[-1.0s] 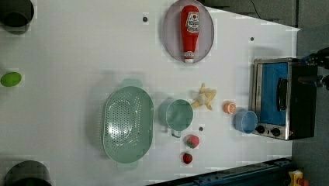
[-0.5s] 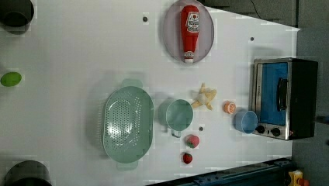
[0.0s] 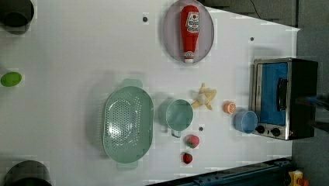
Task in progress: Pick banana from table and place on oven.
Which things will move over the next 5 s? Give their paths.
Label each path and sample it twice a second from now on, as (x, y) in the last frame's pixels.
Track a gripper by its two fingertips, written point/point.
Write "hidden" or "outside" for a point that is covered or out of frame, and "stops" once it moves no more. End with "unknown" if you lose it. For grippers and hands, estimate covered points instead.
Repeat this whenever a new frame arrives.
plush peeled banana: (204, 98) (204, 98) (204, 98) (204, 98) (205, 97) (215, 99) (273, 88) (317, 87) (325, 97) (322, 107) (309, 93)
black robot gripper: (297, 100)/(308, 123) (229, 94)/(241, 111) (216, 89)/(228, 105) (203, 86)/(215, 100) (196, 95)/(204, 101) (204, 100)/(209, 104) (260, 88)/(265, 93) (312, 85)/(316, 90) (322, 94)/(327, 100) (316, 104)/(324, 110) (310, 90)/(321, 103)

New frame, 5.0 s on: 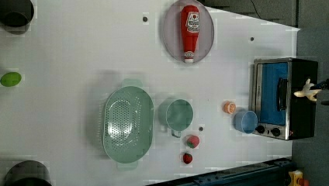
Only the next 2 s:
black robot gripper: (309, 88)/(321, 103) (313, 92)/(325, 107) outside (307, 91)/(321, 117) (298, 92)/(309, 119)

